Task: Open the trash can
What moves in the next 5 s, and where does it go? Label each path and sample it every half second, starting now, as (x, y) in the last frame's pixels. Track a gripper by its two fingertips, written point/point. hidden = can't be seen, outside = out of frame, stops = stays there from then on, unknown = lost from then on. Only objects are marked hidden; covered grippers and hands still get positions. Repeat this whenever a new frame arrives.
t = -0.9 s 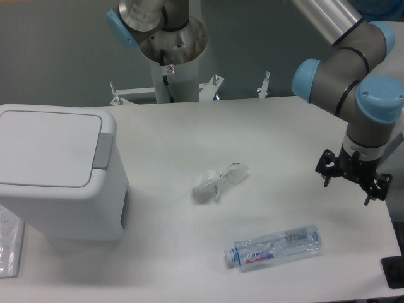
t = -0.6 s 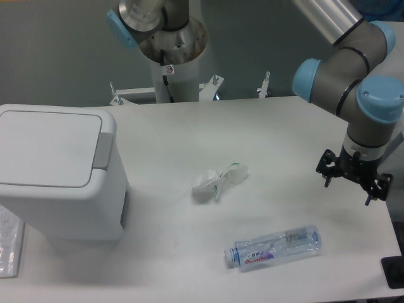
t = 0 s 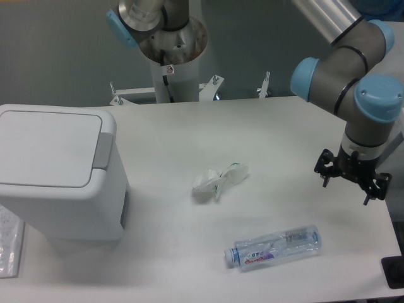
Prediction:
gripper: (366, 202)/(328, 186) (347, 206)/(309, 191) (314, 213)/(272, 205) (265, 209)/(219, 207) (201, 184)/(152, 180) (162, 170)/(114, 163) (150, 161)/(104, 153) (151, 162)/(105, 155) (155, 163)/(108, 156) (214, 177)/(165, 172) (308, 184)/(263, 183)

